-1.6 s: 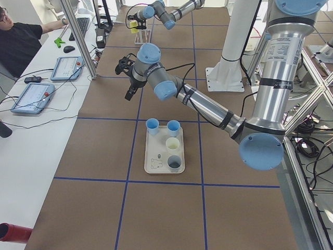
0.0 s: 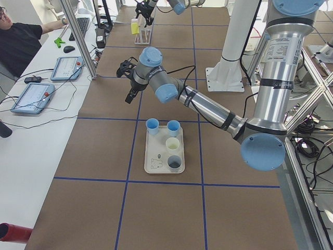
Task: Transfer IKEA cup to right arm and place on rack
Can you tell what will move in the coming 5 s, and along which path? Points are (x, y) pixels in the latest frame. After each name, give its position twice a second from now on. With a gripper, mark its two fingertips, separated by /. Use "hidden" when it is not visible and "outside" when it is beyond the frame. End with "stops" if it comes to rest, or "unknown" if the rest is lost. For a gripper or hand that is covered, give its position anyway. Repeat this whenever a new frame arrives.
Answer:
light blue cup: (152, 127) (152, 127) (152, 127) (152, 127) (152, 127) (149, 125) (146, 123) hidden hidden hidden hidden
robot's left gripper: (129, 102)/(137, 90) (134, 110)/(141, 99) (138, 123)/(145, 112) (143, 132)/(150, 121) (147, 133)/(152, 125) (150, 128)/(150, 128) (144, 125)/(144, 125) (140, 104)/(140, 104) (148, 67)/(148, 67) (162, 50)/(162, 50) (168, 49)/(168, 48)
robot's right gripper: (146, 29)/(138, 21) (156, 44)/(150, 38) (162, 48)/(155, 43) (162, 49)/(156, 44) (163, 49)/(156, 44) (163, 49)/(156, 44) (163, 49)/(156, 45) (169, 52)/(160, 49) (173, 54)/(162, 51) (174, 53)/(162, 50) (175, 52)/(163, 48)

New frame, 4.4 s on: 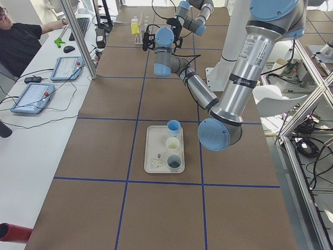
light blue cup: hidden hidden hidden hidden hidden hidden hidden hidden hidden (148, 34) (142, 22)
robot's left gripper: (161, 51)/(161, 51) (167, 49)/(167, 48) (168, 49)/(168, 49) (168, 50)/(168, 50) (168, 51)/(168, 51) (168, 51)/(168, 51) (169, 52)/(169, 52) (169, 51)/(169, 51) (168, 55)/(169, 44) (159, 64)/(163, 49) (142, 79)/(148, 67)
robot's right gripper: (174, 53)/(162, 50) (175, 52)/(163, 48) (176, 51)/(163, 48) (177, 51)/(164, 48) (177, 52)/(165, 48) (176, 52)/(165, 49) (176, 51)/(166, 49) (175, 52)/(167, 50) (174, 52)/(165, 50) (157, 42)/(149, 38) (144, 24)/(137, 19)

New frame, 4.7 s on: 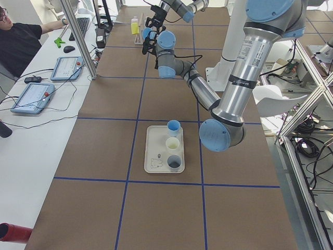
light blue cup: (148, 34) (138, 14) (134, 3) (132, 2) (131, 5) (132, 7) (133, 10) (135, 12) (135, 13) stops
robot's left gripper: (152, 69)/(157, 56) (136, 86)/(144, 75) (132, 92)/(141, 80) stops
robot's right gripper: (151, 35)/(143, 31) (141, 16)/(134, 11) outside outside (132, 0)/(125, 1) (133, 4)/(127, 5) (135, 6)/(129, 7) (137, 7)/(131, 8) stops

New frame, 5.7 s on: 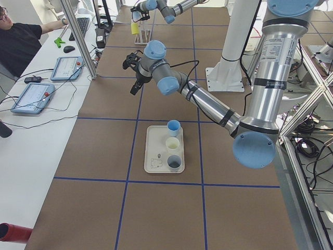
robot's left gripper: (134, 94)/(143, 82) (134, 94)/(143, 82) (134, 93)/(143, 82) (135, 93)/(143, 82) (134, 93)/(143, 82) (133, 93)/(142, 82) (132, 98)/(141, 86) (134, 112)/(142, 100) (144, 132)/(152, 119) (154, 160)/(162, 146) (160, 172)/(167, 157)
robot's right gripper: (138, 9)/(132, 11) (138, 10)/(132, 12) (138, 10)/(133, 12) (138, 10)/(132, 12) (138, 9)/(130, 11) (134, 4)/(125, 3) (139, 12)/(130, 5) (149, 21)/(141, 14) (156, 29)/(149, 23) stops

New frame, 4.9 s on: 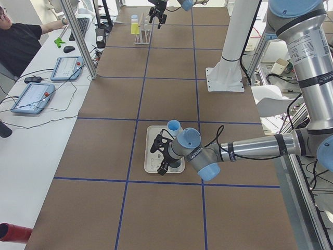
grey cup: (174, 164) (174, 164) (174, 164) (169, 162) (161, 159) (157, 158) hidden hidden hidden hidden hidden
robot's left gripper: (159, 170)/(165, 155) (164, 173)/(170, 158) (166, 171)/(171, 159) (168, 165)/(168, 164) (164, 161)/(164, 161) (139, 154)/(140, 154) (127, 112)/(127, 112) (140, 68)/(140, 68) (151, 50)/(151, 49) (158, 38)/(158, 38) (162, 39)/(162, 39)
robot's right gripper: (158, 29)/(151, 24) (158, 29)/(151, 24) (158, 29)/(151, 24) (158, 29)/(151, 24) (158, 29)/(150, 24) (159, 34)/(150, 30) (164, 38)/(153, 35) (168, 41)/(157, 38) (172, 44)/(160, 41) stops

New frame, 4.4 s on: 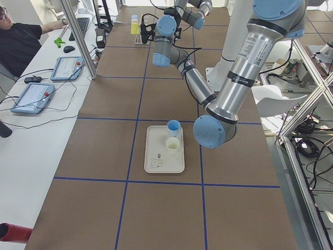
grey cup: hidden hidden hidden hidden hidden hidden hidden hidden (145, 22) (145, 17) (147, 9)
robot's left gripper: (157, 39)/(157, 39) (162, 39)/(162, 38) (164, 41)/(164, 41) (164, 44)/(164, 43) (164, 45)/(164, 44) (165, 45)/(165, 45) (164, 46)/(164, 39) (152, 61)/(153, 47) (137, 79)/(142, 66) (134, 84)/(139, 71) (134, 84)/(140, 71)
robot's right gripper: (173, 44)/(161, 42) (174, 44)/(162, 42) (174, 44)/(162, 41) (174, 44)/(162, 42) (174, 43)/(162, 41) (172, 44)/(164, 42) (171, 43)/(162, 42) (162, 41)/(154, 38) (151, 31)/(143, 26) (149, 14)/(142, 10) (150, 3)/(143, 2)

